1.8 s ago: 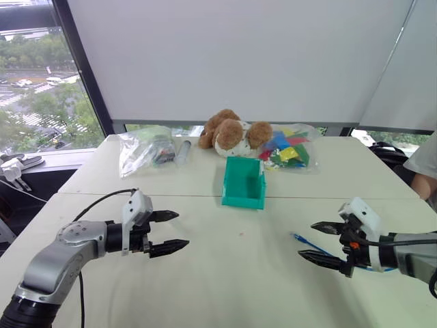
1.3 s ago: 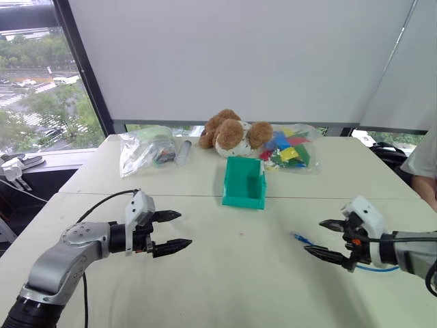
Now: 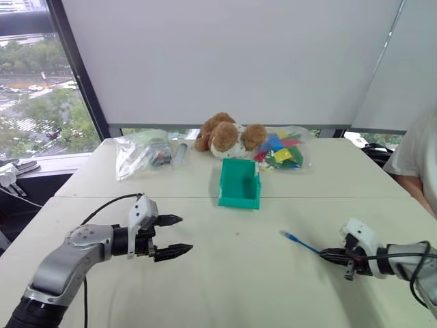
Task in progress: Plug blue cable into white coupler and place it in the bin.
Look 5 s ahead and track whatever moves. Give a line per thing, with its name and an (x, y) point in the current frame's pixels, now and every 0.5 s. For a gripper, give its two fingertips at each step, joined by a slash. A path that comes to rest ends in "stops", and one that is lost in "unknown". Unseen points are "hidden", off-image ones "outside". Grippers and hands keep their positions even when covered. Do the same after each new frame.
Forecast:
blue network cable: (335, 258) (308, 261) (290, 263) (276, 265) (276, 265) (277, 266) (275, 236) (278, 207) (280, 207) (287, 194) (287, 189)
left gripper: (183, 219)/(193, 246) (192, 228)/(201, 256) (204, 239)/(210, 269) (216, 249)/(220, 281) (228, 251)/(230, 282) (232, 258)/(234, 273) (234, 241)/(235, 246) (238, 219)/(240, 224) (238, 219)/(240, 225) (240, 219)/(242, 224) (204, 219)/(209, 231)
right gripper: (320, 251)/(319, 255) (294, 249)/(294, 261) (279, 242)/(281, 266) (267, 236)/(269, 271) (266, 236)/(265, 271) (266, 238)/(264, 273) (265, 239)/(256, 265) (259, 229)/(242, 236) (240, 217)/(236, 219) (244, 214)/(242, 217) (243, 210)/(240, 213)

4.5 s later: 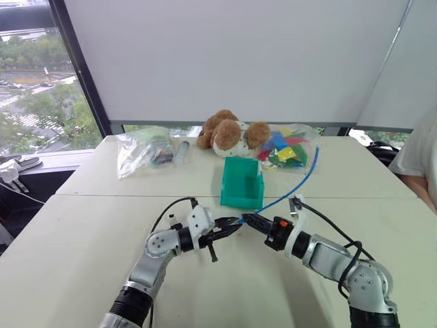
blue network cable: (287, 194) (287, 189) (287, 184) (287, 180) (287, 180) (287, 180) (265, 182) (244, 200) (239, 206) (236, 208) (235, 216)
white coupler: (171, 219) (171, 219) (171, 219) (171, 219) (172, 220) (173, 220) (213, 247) (228, 253) (230, 253) stops
left gripper: (240, 219)/(242, 224) (204, 219)/(209, 231) (168, 219)/(176, 238) (149, 216)/(157, 238) (163, 217)/(169, 232) (176, 219)/(181, 225) (218, 246)/(221, 256) (232, 254)/(234, 264) stops
right gripper: (244, 214)/(242, 217) (243, 210)/(240, 213) (241, 206)/(238, 209) (239, 203)/(236, 206) (239, 203)/(237, 206) (240, 204)/(237, 206) (234, 219)/(233, 223) (227, 235)/(225, 239) (225, 239)/(224, 244) (225, 241)/(225, 245) (225, 243)/(225, 248)

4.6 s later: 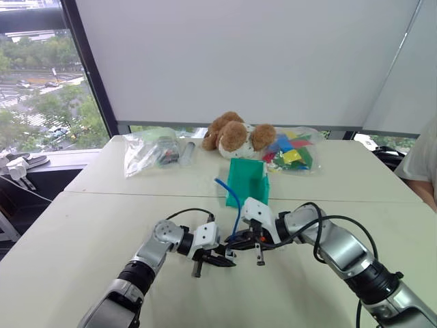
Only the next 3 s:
blue network cable: (238, 208) (234, 218) (229, 227) (231, 232) (251, 212) (255, 146) (214, 182)
white coupler: (230, 254) (230, 256) (230, 258) (229, 260) (230, 243) (242, 178) (238, 179)
left gripper: (234, 255)/(236, 265) (234, 257)/(236, 267) (234, 259)/(236, 268) (229, 259)/(230, 273) (204, 250)/(205, 283) (185, 229)/(196, 254) (184, 228)/(197, 251)
right gripper: (225, 240)/(225, 245) (225, 244)/(225, 249) (224, 248)/(225, 253) (225, 249)/(226, 254) (233, 229)/(234, 234) (248, 164)/(244, 170) (252, 156)/(236, 174)

